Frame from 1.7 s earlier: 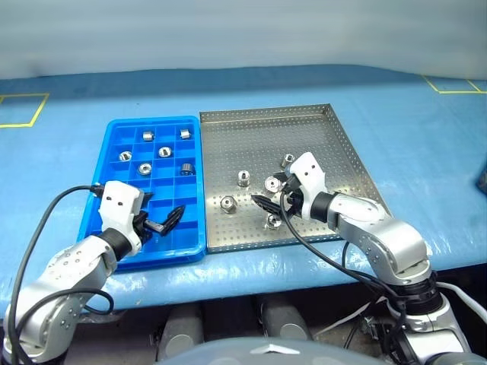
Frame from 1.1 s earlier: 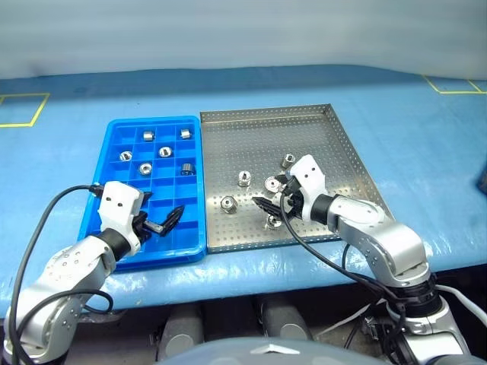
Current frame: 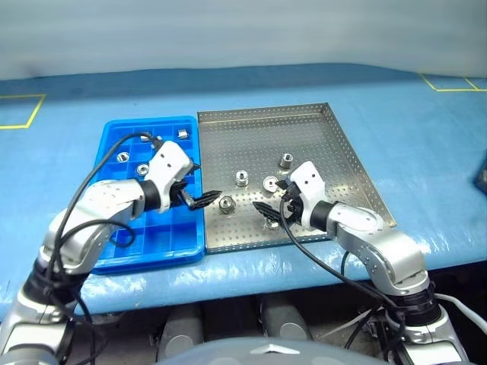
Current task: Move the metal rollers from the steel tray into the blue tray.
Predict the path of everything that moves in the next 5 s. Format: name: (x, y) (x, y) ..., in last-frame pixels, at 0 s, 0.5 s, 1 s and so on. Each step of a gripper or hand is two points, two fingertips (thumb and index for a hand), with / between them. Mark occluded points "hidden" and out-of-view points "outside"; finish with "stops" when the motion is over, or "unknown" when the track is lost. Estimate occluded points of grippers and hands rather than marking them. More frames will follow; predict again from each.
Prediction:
metal roller: (227, 204) (225, 203) (224, 202) (227, 202) (235, 203) (232, 203) (230, 197) (222, 175) (214, 153) hidden hidden
metal roller: (242, 179) (240, 178) (239, 178) (237, 178) (237, 178) (237, 178) hidden hidden (232, 178) (236, 178) (241, 178)
metal roller: (271, 184) (269, 183) (267, 183) (265, 182) (265, 182) (264, 182) (261, 182) (261, 182) (261, 182) (265, 183) (269, 183)
metal roller: (286, 160) (284, 160) (282, 159) (280, 159) (280, 159) (279, 159) (275, 158) (275, 158) (275, 158) (280, 159) (284, 160)
left gripper: (200, 166)/(222, 192) (208, 175)/(224, 197) (216, 184)/(225, 203) (224, 193)/(228, 206) (227, 194)/(230, 206) (227, 189)/(230, 214) (230, 187)/(230, 212) (220, 167)/(227, 186) (210, 146)/(224, 159) (170, 148)/(194, 153) (140, 165)/(169, 167)
right gripper: (253, 202)/(275, 182) (253, 202)/(276, 183) (253, 202)/(277, 184) (252, 202)/(277, 185) (251, 201)/(275, 184) (251, 201)/(275, 184) (251, 202)/(274, 185) (248, 201)/(272, 183) (246, 199)/(269, 181) (233, 206)/(254, 184) (221, 216)/(241, 189)

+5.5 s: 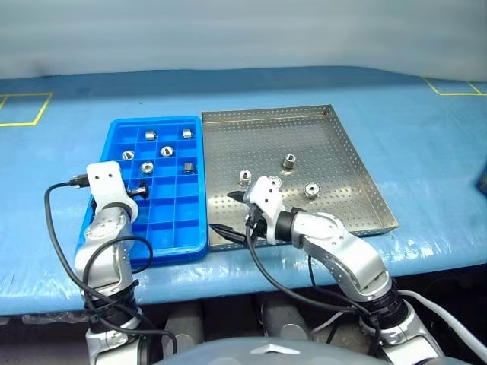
metal roller: hidden hidden (106, 200) (96, 206) (96, 206) (93, 208) (82, 216) (72, 224) (68, 227) (82, 218) (103, 203)
metal roller: (245, 178) (241, 178) (237, 178) hidden (238, 148) (236, 149) (232, 149) hidden hidden hidden hidden
metal roller: (274, 183) (270, 183) (263, 182) (255, 181) (255, 181) (253, 181) (245, 181) (236, 180) (233, 180) (244, 181) (261, 183)
metal roller: (289, 161) (285, 160) (280, 159) hidden (269, 157) (266, 157) (257, 156) (248, 155) (245, 155) (256, 157) (275, 160)
metal roller: (312, 190) (308, 189) (302, 186) (294, 184) (294, 184) (292, 183) (282, 182) (274, 180) (271, 180) (282, 182) (300, 187)
metal roller: hidden hidden (265, 219) (259, 217) (259, 217) (257, 216) (250, 216) (243, 215) (240, 215) hidden hidden
left gripper: (110, 182)/(145, 181) (170, 163)/(198, 169) (227, 159)/(246, 174) (223, 163)/(243, 180) (222, 161)/(242, 176) (222, 146)/(242, 157) (218, 136)/(241, 142) (210, 141)/(232, 146) (208, 144)/(225, 147) (187, 152)/(207, 154) (153, 174)/(175, 175)
right gripper: (209, 225)/(227, 195) (221, 221)/(240, 193) (233, 217)/(254, 192) (235, 216)/(257, 191) (234, 215)/(256, 190) (234, 214)/(256, 190) (234, 214)/(257, 191) (234, 215)/(258, 192) (234, 215)/(257, 192) (221, 220)/(242, 194) (203, 231)/(221, 199)
white-gloved hand: outside outside (271, 153)/(265, 146) (229, 175)/(225, 166) (272, 161)/(268, 149) (404, 196)/(402, 181) (436, 229)/(434, 202) (428, 222)/(424, 194) (419, 225)/(419, 191) outside outside

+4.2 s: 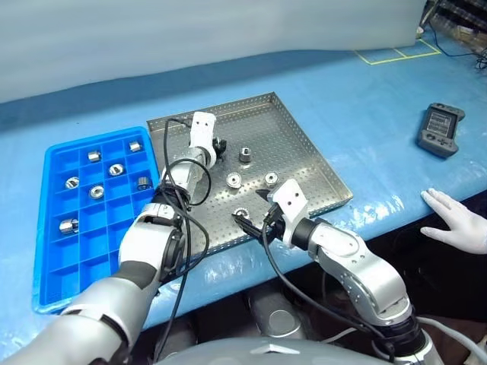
metal roller: (69, 227) (90, 212) (111, 197) (123, 189) hidden hidden (79, 218) (75, 221) (86, 214) (114, 196) (130, 186)
metal roller: hidden hidden hidden (135, 209) (142, 215) hidden (106, 240) (102, 243) (111, 237) (135, 221) (148, 211)
metal roller: (234, 180) (251, 182) (268, 184) (278, 185) (274, 184) (259, 182) (242, 180) (232, 173) (201, 156) (147, 199) (115, 229)
metal roller: (245, 155) (264, 158) (283, 161) (294, 163) (291, 162) (274, 158) (254, 156) (250, 155) (260, 157) (286, 162) (301, 165)
metal roller: (272, 179) (289, 184) (307, 189) (317, 192) (313, 191) (298, 186) (279, 181) (276, 180) (284, 183) (309, 191) (323, 196)
metal roller: (240, 215) hidden hidden hidden hidden (262, 218) (248, 215) (244, 216) (248, 216) hidden hidden
left gripper: (207, 138)/(226, 141) (173, 161)/(194, 162) (140, 183)/(162, 184) (124, 205)/(147, 206) (136, 181)/(173, 186) (200, 146)/(228, 163) (231, 161)/(252, 179) (227, 165)/(243, 177) (195, 148)/(214, 156) (137, 193)/(160, 196) (103, 223)/(130, 223)
right gripper: (231, 214)/(255, 191) (213, 224)/(234, 196) (196, 235)/(213, 201) (186, 241)/(201, 205) (201, 233)/(219, 200) (237, 219)/(258, 193) (245, 218)/(269, 194) (241, 216)/(265, 192) (222, 217)/(243, 189) (196, 232)/(212, 197) (181, 241)/(194, 202)
white-gloved hand: (421, 230)/(422, 193) outside outside outside outside outside (428, 306)/(426, 297) (436, 300)/(432, 294) outside outside outside

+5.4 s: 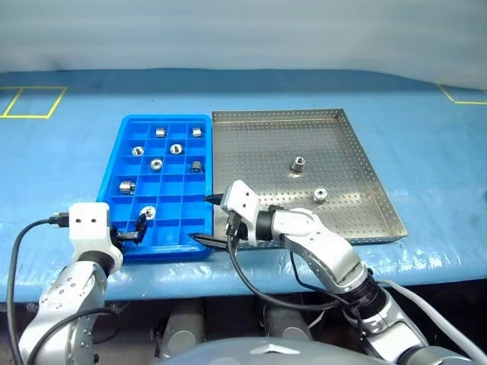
metal roller: (127, 187) (113, 195) (109, 197) (107, 198) (107, 198) (108, 198) (111, 196) (113, 195) (114, 194) (113, 195) (118, 192)
metal roller: (148, 213) hidden (130, 223) (130, 223) (130, 223) (131, 222) (134, 220) (135, 220) (136, 220) (135, 221) (140, 217)
metal roller: (298, 164) hidden hidden hidden (240, 161) (241, 168) (243, 168) (242, 170) (241, 171) (224, 162) (194, 157)
metal roller: (320, 195) (309, 189) (306, 188) (304, 187) (305, 187) (306, 188) (307, 189) (308, 190) (310, 190) (309, 189) (314, 192)
left gripper: (105, 213)/(145, 214) (170, 167)/(206, 176) (201, 178)/(234, 194) (216, 187)/(247, 206) (219, 191)/(249, 211) (218, 193)/(248, 213) (216, 196)/(247, 215) (213, 197)/(244, 216) (210, 198)/(241, 216) (197, 195)/(229, 212) (172, 199)/(207, 212)
right gripper: (189, 235)/(203, 198) (229, 173)/(258, 159) (254, 158)/(283, 150) (263, 152)/(293, 147) (263, 152)/(292, 148) (248, 152)/(278, 147) (227, 157)/(258, 152) (229, 162)/(254, 157) (231, 167)/(251, 161) (215, 162)/(232, 154) (187, 163)/(201, 150)
white-gloved hand: outside (457, 332)/(452, 325) (341, 198)/(333, 191) (270, 154)/(259, 146) (253, 143)/(242, 138) (355, 173)/(349, 171) (456, 228)/(460, 220) (458, 239)/(463, 220) (460, 250)/(465, 220) (460, 254)/(464, 218) (465, 262)/(473, 226)

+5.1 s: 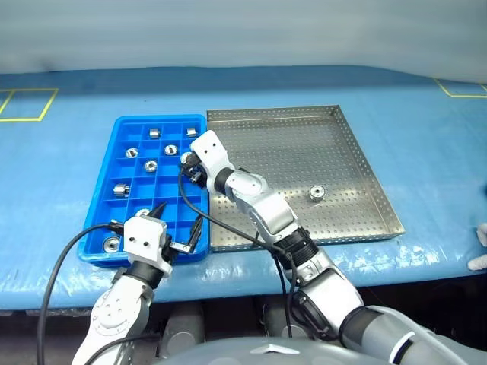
metal roller: (122, 190) (136, 183) (141, 181) (138, 182) (113, 194) (90, 209) (87, 212) (90, 209) (99, 203) (124, 189) (135, 183)
metal roller: (143, 215) (155, 210) (159, 208) (156, 208) (136, 220) (116, 233) (113, 235) (116, 233) (124, 227) (144, 215) (155, 210)
metal roller: (112, 244) hidden hidden (123, 236) (105, 251) (86, 268) (83, 271) (86, 268) (93, 260) (114, 242) (124, 234)
metal roller: (187, 159) (182, 172) (179, 180) (181, 184) (162, 193) (143, 202) (140, 203) (142, 202) (151, 198) (172, 190) (181, 186)
metal roller: (317, 193) (330, 199) (335, 201) (333, 199) hidden (287, 182) (287, 182) (286, 182) (258, 160) (209, 173) (197, 193)
metal roller: hidden (293, 226) (293, 226) (291, 225) (273, 221) (256, 217) (254, 216) (256, 217) (262, 219) hidden hidden
left gripper: (166, 202)/(202, 214) (147, 209)/(186, 216) (147, 208)/(188, 215) (164, 198)/(204, 209) (195, 188)/(229, 205) (212, 182)/(242, 204) (214, 186)/(244, 207) (211, 188)/(241, 208) (195, 189)/(227, 206) (168, 208)/(204, 220) (161, 215)/(198, 227)
right gripper: (181, 167)/(195, 153) (175, 180)/(189, 165) (182, 177)/(199, 161) (209, 157)/(230, 142) (262, 156)/(291, 148) (281, 178)/(309, 168) (277, 183)/(301, 175) (278, 183)/(296, 176) (250, 165)/(266, 154) (201, 179)/(215, 166) (188, 200)/(203, 186)
white-gloved hand: (469, 266)/(478, 230) outside outside outside (457, 248)/(462, 213) (438, 230)/(442, 196) (435, 226)/(437, 193) (438, 230)/(441, 196) (448, 239)/(452, 205) (472, 267)/(481, 236) outside

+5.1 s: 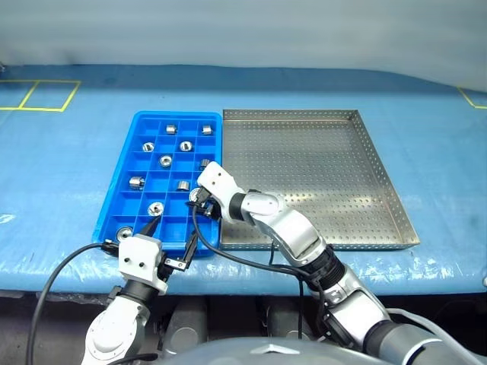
metal roller: (137, 182) (134, 184) (116, 193) (106, 199) (110, 197) (118, 192) (135, 183) (151, 177) (151, 177) (139, 182) (132, 185)
metal roller: (156, 209) (153, 210) (138, 218) (130, 223) (133, 222) (141, 217) (154, 209) (167, 204) (168, 204) (157, 209) (151, 211)
metal roller: (125, 233) (122, 236) (107, 248) (99, 254) (102, 253) (109, 246) (123, 235) (137, 226) (137, 226) (127, 233) (121, 237)
metal roller: (183, 186) (180, 187) (165, 192) (156, 195) (159, 194) (167, 191) (178, 187) hidden (198, 182) hidden hidden
metal roller: (196, 196) (200, 207) (188, 210) (181, 213) (183, 212) (190, 210) (199, 208) hidden hidden (203, 207) hidden
metal roller: hidden hidden (273, 219) (266, 218) (266, 219) (249, 205) (207, 181) (180, 211) (187, 223) (176, 226) (171, 228)
left gripper: (161, 216)/(197, 228) (170, 207)/(207, 220) (191, 198)/(224, 216) (196, 200)/(228, 218) (195, 203)/(228, 221) (181, 207)/(216, 221) (154, 216)/(193, 226) (136, 234)/(178, 238) (136, 227)/(179, 233) (120, 201)/(164, 211) (120, 200)/(162, 211)
right gripper: (188, 204)/(202, 189) (202, 200)/(221, 177) (247, 190)/(271, 174) (257, 217)/(275, 200) (256, 224)/(270, 208) (239, 209)/(254, 195) (194, 188)/(208, 171) (167, 220)/(179, 199) (181, 224)/(197, 196) (217, 199)/(237, 176) (231, 197)/(252, 174)
white-gloved hand: outside outside (462, 255)/(469, 220) (453, 244)/(458, 209) (456, 248)/(461, 213) (465, 258)/(472, 226) (478, 274)/(485, 245) outside outside (165, 208)/(152, 199) (172, 235)/(156, 217)

